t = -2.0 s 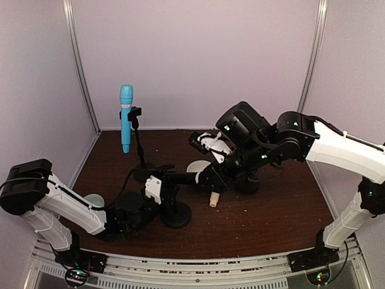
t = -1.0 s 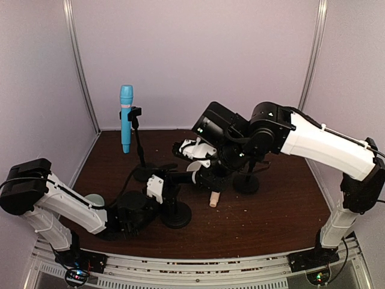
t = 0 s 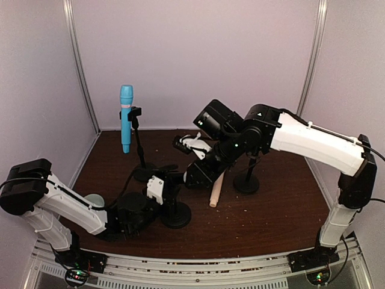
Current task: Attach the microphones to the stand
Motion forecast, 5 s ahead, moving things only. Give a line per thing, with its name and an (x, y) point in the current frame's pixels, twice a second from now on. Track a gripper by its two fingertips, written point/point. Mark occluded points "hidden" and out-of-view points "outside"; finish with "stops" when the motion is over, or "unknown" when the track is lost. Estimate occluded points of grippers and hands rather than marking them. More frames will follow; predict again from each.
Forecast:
black microphone: (182, 178) (191, 189) (180, 167) (183, 150) (186, 144) (181, 139) (177, 138) stops
black microphone stand: (174, 205) (177, 209) (169, 190) (170, 173) (173, 167) (172, 163) stops
black microphone stand: (250, 169) (250, 169) (250, 169) (250, 169) (250, 169) (250, 169) (250, 169) (250, 169) (250, 167) (249, 165) (242, 179)
robot's left gripper: (174, 185)/(180, 188) (182, 193)/(187, 198) (170, 167)/(174, 172) (175, 152)/(178, 156) (177, 147)/(181, 150) (174, 143)/(179, 148) (163, 156)/(173, 163) (176, 181)/(186, 190) (198, 185)/(209, 197) (189, 197)/(198, 209) (189, 197)/(199, 209)
robot's right gripper: (187, 186)/(195, 178) (196, 174)/(213, 156) (236, 197)/(249, 179) (240, 196)/(252, 180) (240, 197)/(252, 182) (238, 199)/(250, 185) (240, 198)/(251, 183) (273, 160)/(288, 155) (255, 146)/(273, 142) (248, 143)/(264, 138) (255, 141)/(265, 137)

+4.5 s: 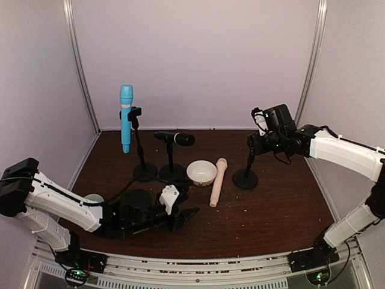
black microphone stand: (248, 165) (241, 180) (234, 196) (227, 211) (222, 209) (215, 208) (207, 205) (206, 199) (206, 200) (205, 203) (200, 200)
robot's left gripper: (189, 197)/(198, 209) (190, 197)/(199, 209) (199, 198)/(208, 212) (213, 209)/(219, 224) (218, 215)/(221, 223) (213, 218)/(215, 222) (208, 212)/(210, 215) (208, 209)/(210, 212) (209, 210)/(211, 212) (209, 212)/(210, 215) (204, 212)/(205, 215)
robot's right gripper: (249, 143)/(264, 138) (255, 141)/(265, 138) (253, 155)/(262, 149) (232, 178)/(238, 170) (225, 178)/(231, 170) (220, 177)/(236, 159) (224, 195)/(238, 186) (203, 194)/(215, 186) (199, 192)/(207, 188) (200, 195)/(203, 191) (205, 203)/(208, 192)

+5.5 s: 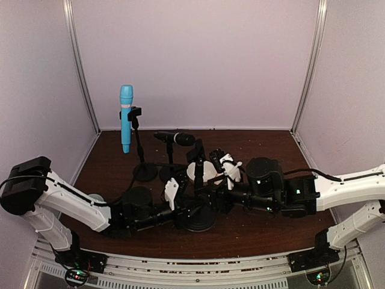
black microphone stand: (199, 192) (200, 194) (202, 196) (201, 200) (198, 206) (200, 208) (204, 200) (209, 188) (208, 185) (211, 184) (214, 184)
robot's left gripper: (202, 199)/(204, 202) (202, 202)/(204, 205) (205, 198)/(210, 203) (205, 202)/(208, 205) (203, 207)/(205, 211) (204, 208)/(206, 212) (208, 212)/(210, 215) (212, 201)/(214, 204) (211, 202)/(213, 204) (212, 201)/(214, 202) (218, 201)/(220, 203)
robot's right gripper: (196, 191)/(208, 182) (197, 185)/(201, 182) (199, 188)/(204, 185) (203, 191)/(209, 185) (217, 184)/(225, 177) (198, 194)/(203, 186) (206, 164)/(209, 161) (213, 144)/(217, 141) (208, 142)/(214, 139) (225, 137)/(244, 128) (222, 181)/(237, 170)

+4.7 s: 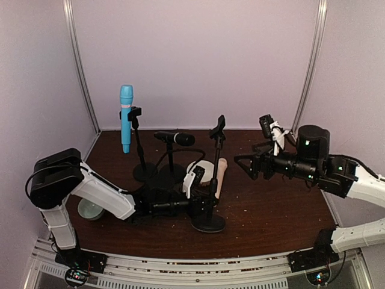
black microphone stand: (213, 184) (215, 184) (218, 190) (216, 191) (215, 189) (215, 190) (215, 190) (215, 191) (211, 188) (214, 190) (215, 194)
robot's left gripper: (216, 200)/(218, 201) (219, 200)/(220, 202) (218, 203)/(220, 204) (218, 203)/(220, 205) (218, 204)/(220, 205) (218, 204)/(220, 206) (219, 205)/(220, 207) (219, 206)/(220, 208) (217, 203)/(218, 205) (217, 205)/(219, 207) (219, 211)/(220, 213)
robot's right gripper: (235, 158)/(251, 148) (211, 181)/(224, 171) (208, 185)/(215, 180) (220, 196)/(229, 188) (206, 194)/(215, 187) (215, 205)/(220, 197) (225, 194)/(231, 188) (215, 195)/(218, 191) (211, 191)/(214, 190) (220, 187)/(228, 181) (211, 202)/(214, 197)

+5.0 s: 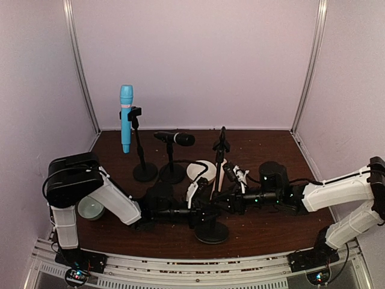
black microphone stand: (215, 194) (215, 194) (213, 194) (216, 200) (217, 202) (213, 195) (208, 191) (210, 195) (215, 202) stops
robot's left gripper: (219, 211)/(220, 213) (217, 208)/(218, 210) (216, 210)/(218, 212) (218, 218)/(219, 221) (218, 219)/(219, 222) (214, 212)/(216, 214) (210, 206)/(212, 209) (213, 215)/(214, 218) (215, 221)/(215, 224) (216, 220)/(217, 224) (215, 217)/(216, 220)
robot's right gripper: (211, 202)/(214, 197) (208, 199)/(212, 197) (213, 194)/(224, 188) (222, 209)/(225, 200) (214, 208)/(215, 202) (209, 202)/(213, 199) (206, 198)/(214, 194) (227, 205)/(233, 194) (216, 214)/(219, 202) (211, 209)/(212, 204) (209, 209)/(212, 204)

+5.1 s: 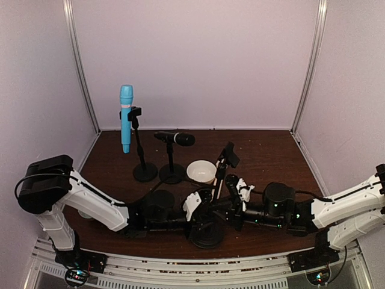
black microphone stand: (216, 201) (207, 190) (193, 184) stops
pale pink microphone: (218, 182) (218, 182) (218, 182) (218, 182) (218, 182) (217, 182) (223, 182) (238, 167) (252, 141) (230, 133) (209, 155)
robot's left gripper: (214, 215)/(216, 219) (190, 193)/(207, 212) (163, 199)/(182, 215) (150, 192)/(172, 206) (136, 187)/(160, 198) (139, 189)/(163, 199) (135, 193)/(159, 202) (129, 189)/(153, 198) (155, 160)/(172, 177) (192, 120)/(213, 143) (210, 127)/(216, 154)
robot's right gripper: (209, 207)/(212, 203) (200, 194)/(204, 190) (190, 190)/(193, 186) (186, 193)/(193, 182) (208, 191)/(219, 185) (211, 188)/(224, 186) (215, 193)/(225, 192) (238, 187)/(245, 188) (249, 163)/(254, 162) (237, 161)/(238, 155) (222, 185)/(220, 177)

